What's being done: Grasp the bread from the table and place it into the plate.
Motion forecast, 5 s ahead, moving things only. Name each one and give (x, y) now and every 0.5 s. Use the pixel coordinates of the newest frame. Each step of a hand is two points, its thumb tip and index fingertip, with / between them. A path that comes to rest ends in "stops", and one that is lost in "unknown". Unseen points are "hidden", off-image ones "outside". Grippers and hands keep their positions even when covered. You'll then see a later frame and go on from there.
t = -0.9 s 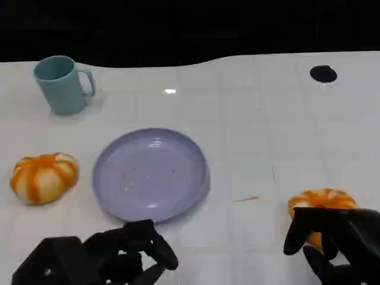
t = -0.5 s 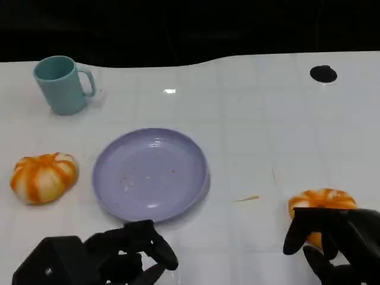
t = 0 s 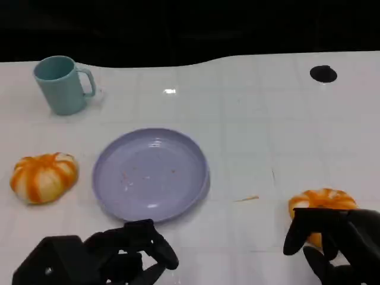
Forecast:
orange-striped bread bun: (323, 218) (323, 218) (323, 218) (323, 218) (323, 218) (323, 218) (318, 210) (315, 198) (287, 183) (230, 166) (177, 161)
left robot hand: (163, 266)/(175, 267) (163, 265)/(175, 266) (163, 264)/(175, 265) (163, 264)/(175, 265) (164, 265)/(176, 265) (166, 264)/(178, 265) (168, 264)/(180, 265) (169, 263)/(181, 264) (170, 262)/(181, 263) (172, 263)/(183, 264) (177, 269)/(189, 270)
right robot hand: (306, 249)/(287, 252) (306, 245)/(285, 238) (310, 240)/(291, 203) (318, 253)/(303, 183) (319, 255)/(301, 187) (321, 249)/(303, 197) (313, 232)/(299, 191) (306, 220)/(296, 188) (276, 207)/(270, 181) (218, 193)/(215, 169) (167, 184)/(160, 156)

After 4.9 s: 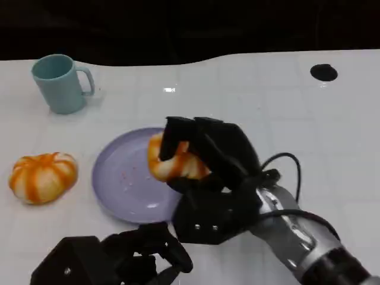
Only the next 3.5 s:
orange-striped bread bun: (179, 157) (168, 176) (161, 188) stops
left robot hand: (177, 269)/(189, 270) (179, 270)/(192, 271) (180, 271)/(192, 272) (177, 269)/(189, 270) (174, 267)/(186, 268) (171, 266)/(183, 267) (169, 265)/(181, 266) (167, 265)/(178, 266)
right robot hand: (169, 182)/(163, 158) (159, 190)/(147, 150) (150, 194)/(135, 139) (174, 204)/(153, 138) (223, 210)/(204, 173) (261, 219)/(242, 203) (281, 232)/(264, 225) (301, 244)/(285, 247)

